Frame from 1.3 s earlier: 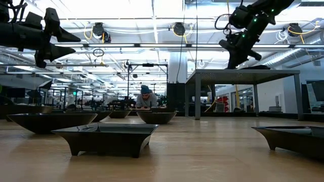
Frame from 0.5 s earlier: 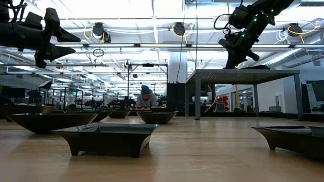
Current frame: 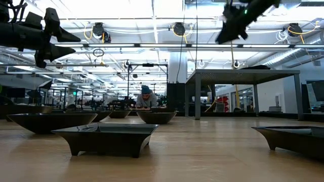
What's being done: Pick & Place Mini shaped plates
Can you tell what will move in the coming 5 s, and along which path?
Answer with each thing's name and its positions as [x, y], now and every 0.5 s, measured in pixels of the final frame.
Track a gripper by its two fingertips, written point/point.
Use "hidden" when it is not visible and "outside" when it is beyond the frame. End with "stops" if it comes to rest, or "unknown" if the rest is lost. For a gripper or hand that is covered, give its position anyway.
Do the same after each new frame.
black square footed plate: [301, 142] [301, 142] [301, 142] [301, 142] [304, 124] [280, 97] [197, 63] [209, 64] [220, 66] [226, 65] [228, 63]
robot's right gripper: [216, 40]/[218, 42] [240, 35]/[233, 42] [282, 61]/[263, 75] [281, 95]/[256, 104] [287, 117]/[264, 123] [273, 85]/[272, 86] [208, 65]/[208, 65] [227, 53]/[227, 53] [234, 67]/[234, 67] [234, 66]/[234, 66] [236, 61]/[236, 61]

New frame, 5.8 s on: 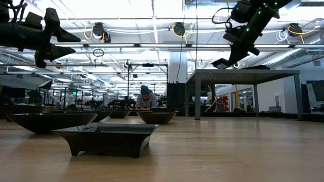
robot's left gripper: [77, 50]/[81, 39] [76, 50]/[81, 39] [76, 50]/[81, 39] [77, 50]/[81, 39] [76, 46]/[79, 34] [74, 36]/[75, 23] [82, 32]/[83, 19] [87, 58]/[87, 52] [61, 96]/[53, 93] [78, 109]/[60, 116] [76, 121]/[70, 124]
robot's right gripper: [230, 64]/[230, 65] [224, 55]/[227, 56] [229, 36]/[233, 37] [222, 0]/[224, 4] outside outside outside outside outside outside outside

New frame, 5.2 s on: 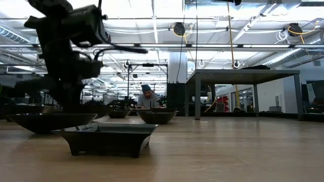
black shallow curved dish: [91, 112] [137, 78] [183, 43] [212, 86] [222, 109] [224, 116] [224, 117] [224, 117] [225, 117] stops
robot's left gripper: [75, 118]/[75, 118] [126, 62]/[126, 62] [181, 47]/[181, 47] [215, 88]/[215, 88] [214, 108]/[215, 108] [218, 84]/[221, 84] [173, 57]/[177, 53] [150, 17]/[154, 11] [140, 2]/outside stops
robot's right gripper: outside outside outside/[210, 1] [213, 9]/[214, 12] [214, 10]/[214, 13] [214, 11]/[215, 14] [224, 29]/[224, 32] [223, 74]/[224, 80] [226, 88]/[225, 93] [245, 99]/[236, 97] [236, 120]/[227, 114]

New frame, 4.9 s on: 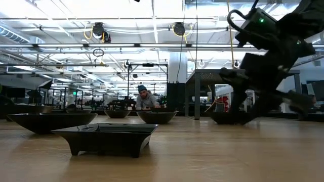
black shallow curved dish: [229, 118] [219, 105] [220, 58] [222, 61] [212, 67] stops
robot's left gripper: [140, 2]/outside [140, 2]/outside [141, 1]/outside [141, 8]/[142, 4] [140, 11]/[141, 7] [140, 14]/[142, 9] [134, 63]/[139, 59] [135, 74]/[142, 69] [126, 59]/[129, 54] [112, 29]/[113, 23] [107, 23]/[107, 17]
robot's right gripper: [240, 121]/[230, 115] [229, 106]/[228, 105] [226, 34]/[226, 34] [218, 56]/[218, 56] [208, 60]/[209, 60] [214, 33]/[217, 36] [220, 23]/[222, 26] [218, 52]/[221, 57] [190, 76]/[198, 83] [178, 103]/[187, 111] [168, 113]/[176, 119]

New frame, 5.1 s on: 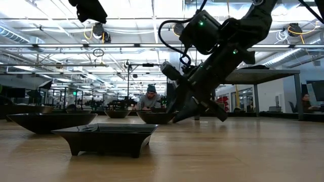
black shallow curved dish: [156, 117] [177, 94] [197, 70] [217, 47] [215, 53] [214, 59] [213, 64] [211, 66] stops
robot's left gripper: [107, 23]/[107, 18] [107, 25]/[107, 19] [113, 20]/[115, 14] [123, 6]/outside [122, 8]/[125, 0] [122, 8]/[125, 2] [123, 8]/[125, 2] [123, 8]/[125, 2] [127, 24]/[130, 21] [145, 73]/[146, 74] [166, 97]/[167, 99]
robot's right gripper: [170, 114]/[175, 118] [166, 76]/[166, 76] [208, 35]/[208, 35] [219, 46]/[219, 46] [218, 56]/[218, 56] [214, 58]/[214, 58] [216, 63]/[216, 63] [210, 58]/[212, 60] [211, 35]/[213, 38] [211, 32]/[214, 35] [212, 33]/[214, 35]

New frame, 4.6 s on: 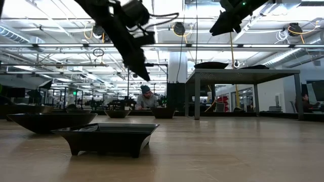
black deep angular dish: [163, 113] [163, 113] [164, 113] [164, 112] [165, 112] [163, 112] [166, 100] [175, 85] [194, 82] [192, 100] [190, 107]
robot's left gripper: [150, 80]/[151, 81] [168, 101]/[169, 104] [163, 113]/[164, 116] [175, 101]/[175, 106] [161, 108]/[161, 111] [158, 110]/[158, 113] [157, 112]/[157, 112] [172, 78]/[172, 78] [190, 86]/[190, 86] [189, 96]/[189, 96] [189, 96]/[190, 96]
robot's right gripper: [211, 32]/[214, 35] [212, 33]/[214, 35] [212, 33]/[214, 35] [212, 33]/[214, 36] [212, 33]/[214, 36] [212, 33]/[214, 35] [212, 33]/[214, 35] [212, 33]/[214, 35] [209, 30]/[210, 32] [205, 24]/[206, 27] [204, 22]/[205, 25]

